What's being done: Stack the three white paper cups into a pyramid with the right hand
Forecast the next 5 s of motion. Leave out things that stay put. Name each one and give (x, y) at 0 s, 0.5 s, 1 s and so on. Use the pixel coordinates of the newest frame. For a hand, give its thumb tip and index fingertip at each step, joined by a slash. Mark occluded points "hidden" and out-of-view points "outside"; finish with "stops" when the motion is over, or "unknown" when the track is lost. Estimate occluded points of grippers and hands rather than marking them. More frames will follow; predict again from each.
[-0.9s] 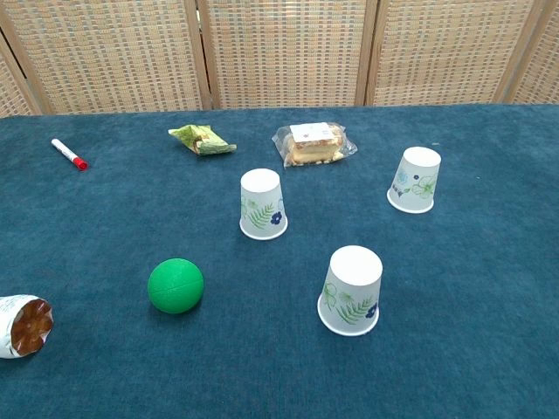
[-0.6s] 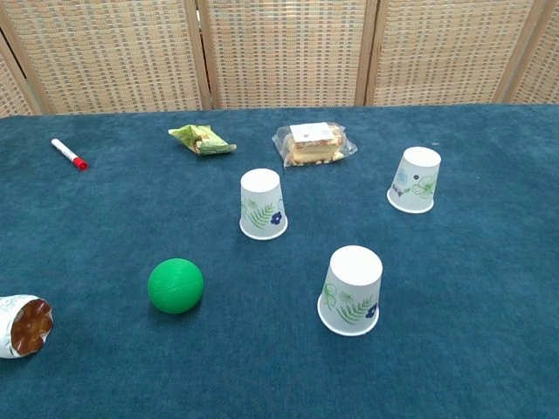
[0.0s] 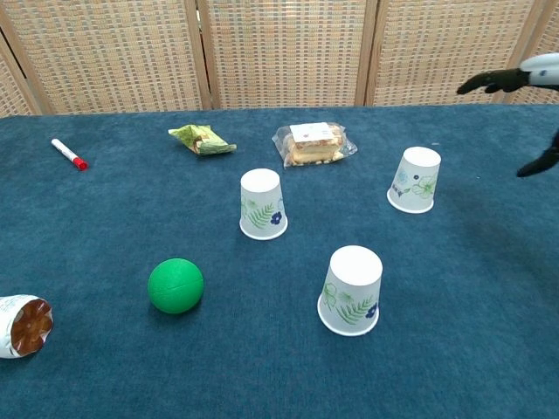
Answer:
white floral paper cup: (414, 180) (414, 180) (409, 183) (345, 186) (323, 200) stops
white floral paper cup: (351, 291) (351, 291) (351, 291) (351, 291) (351, 291) (351, 291) (351, 291) (351, 291) (348, 282) (330, 228) (303, 145)
right robot hand: (519, 174)/(459, 92) (435, 189)/(392, 137) (405, 194)/(386, 165) (344, 199)/(318, 169) (319, 212)/(296, 183) (326, 217)/(272, 155) (388, 254)/(290, 185) (399, 292)/(295, 231) (368, 303)/(304, 262) (344, 241)/(309, 207) (310, 155)/(285, 122)

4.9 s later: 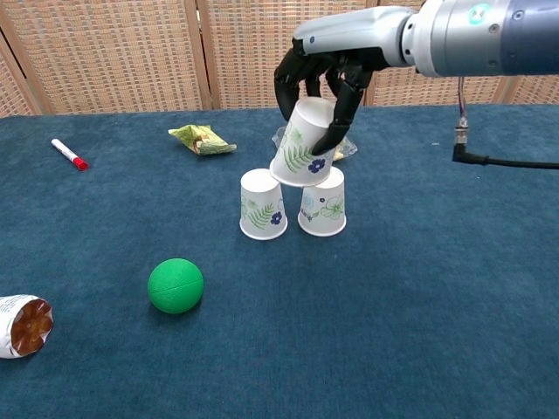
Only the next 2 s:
white floral paper cup: (306, 143) (290, 154) (296, 154) stops
right robot hand: (314, 153)/(289, 120) (290, 161)/(270, 134) (301, 170)/(252, 112) (321, 126)/(259, 51) outside

